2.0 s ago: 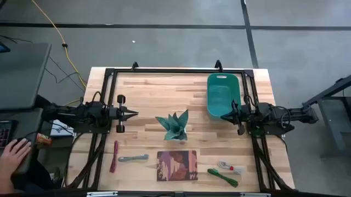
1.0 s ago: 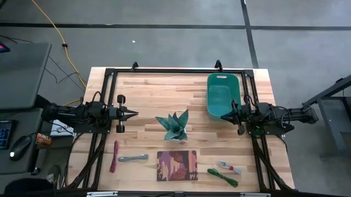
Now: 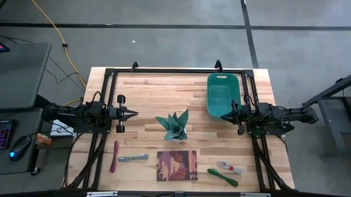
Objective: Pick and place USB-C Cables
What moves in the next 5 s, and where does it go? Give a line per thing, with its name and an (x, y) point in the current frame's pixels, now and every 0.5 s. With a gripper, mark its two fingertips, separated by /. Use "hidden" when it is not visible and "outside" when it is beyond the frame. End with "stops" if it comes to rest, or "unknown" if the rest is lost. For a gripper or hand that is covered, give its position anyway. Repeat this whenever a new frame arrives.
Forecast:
robot's left gripper: (138, 114)/(138, 114) (138, 114)/(138, 114) (138, 114)/(138, 114) (138, 114)/(138, 114) (138, 114)/(138, 114) (138, 114)/(138, 114) (138, 114)/(138, 114) (138, 114)/(138, 114) (138, 111)/(138, 117) (138, 109)/(138, 119) (131, 93)/(133, 103)

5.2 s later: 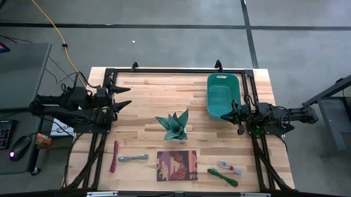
grey bundled cable: (133, 158) (133, 158) (133, 158) (133, 158) (135, 155) (137, 150) (139, 146) (142, 118) (143, 101) (144, 97) (150, 97)
robot's left gripper: (131, 90)/(132, 100) (136, 97)/(136, 107) (143, 128)/(141, 138) (131, 154)/(129, 164) (125, 156)/(125, 166) (124, 157)/(124, 158) (132, 151)/(132, 151) (140, 117)/(140, 117) (146, 105)/(146, 105) stops
robot's right gripper: (221, 117)/(221, 117) (221, 117)/(221, 117) (221, 117)/(221, 117) (221, 117)/(221, 117) (221, 117)/(221, 117) (221, 117)/(221, 117) (221, 117)/(221, 117) (221, 114)/(221, 114) (221, 114)/(221, 114) (221, 113)/(221, 113) (231, 97)/(231, 97)

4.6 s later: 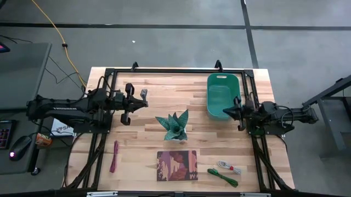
grey bundled cable: (144, 97) (151, 97) (158, 97) (165, 97) (174, 94) (182, 90) (186, 93) (187, 99) (187, 99) (186, 99) (197, 98)
robot's left gripper: (147, 104)/(147, 104) (148, 104)/(148, 104) (150, 105)/(150, 105) (168, 103)/(168, 103) (183, 99)/(183, 99) (183, 100)/(183, 100) (183, 103)/(183, 103) (184, 109)/(184, 109) (184, 105)/(184, 105) (184, 105)/(184, 105) (171, 94)/(171, 102)
robot's right gripper: (224, 110)/(224, 110) (230, 95)/(230, 95) (219, 99)/(219, 98) (199, 99)/(201, 91) (185, 96)/(186, 87) (184, 92)/(186, 84) (183, 94)/(185, 86) (184, 103)/(183, 95) (184, 101)/(184, 95) (184, 99)/(183, 98) (191, 97)/(191, 97)

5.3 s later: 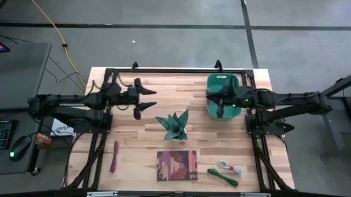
grey bundled cable: (208, 97) (224, 96) (224, 93) (224, 89) (224, 100) (222, 103) stops
robot's left gripper: (156, 93)/(157, 102) (146, 92)/(147, 102) stops
robot's right gripper: (207, 97)/(207, 96) (221, 95)/(221, 95) (222, 94)/(222, 94) (221, 87)/(222, 87) (219, 94)/(220, 94) (218, 100)/(218, 100) (218, 103)/(219, 102) (218, 104)/(219, 103) (218, 104)/(223, 101) (217, 98)/(222, 93) (208, 102)/(208, 95)

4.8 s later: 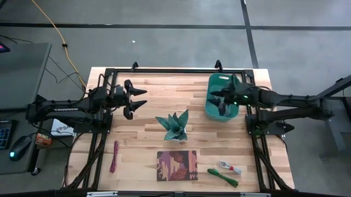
robot's left gripper: (147, 92)/(147, 100) (148, 94)/(148, 102) (148, 96)/(147, 105) stops
robot's right gripper: (207, 100)/(210, 94) (208, 103)/(208, 95) (208, 103)/(208, 95) (208, 130)/(208, 123) (224, 157)/(227, 151) (228, 167)/(233, 161) (229, 170)/(233, 165) (232, 172)/(237, 166) (232, 171)/(237, 165) (235, 167)/(235, 166) (234, 167)/(234, 167)

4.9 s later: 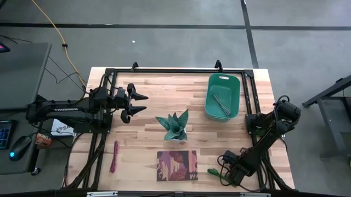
white cable with red tie: (230, 167) (230, 167) (222, 153) (218, 131) (214, 109) (212, 100) (210, 99) (210, 99) (208, 98) (203, 95) (208, 94)
robot's left gripper: (148, 98)/(147, 107) (148, 98)/(147, 107) (148, 98)/(147, 107) (148, 98)/(146, 107) (146, 95)/(145, 104) (146, 91)/(146, 101) (146, 96)/(146, 103) (147, 97)/(147, 104) (154, 93)/(154, 103) (182, 90)/(182, 100) (189, 87)/(188, 97)
robot's right gripper: (234, 167)/(235, 167) (234, 168)/(234, 168) (220, 154)/(220, 154) (210, 138)/(210, 138) (206, 110)/(206, 110) (207, 99)/(207, 99) (206, 101)/(206, 101) (206, 100)/(206, 100) (204, 98)/(204, 98) (195, 97)/(195, 97) (196, 96)/(196, 96)

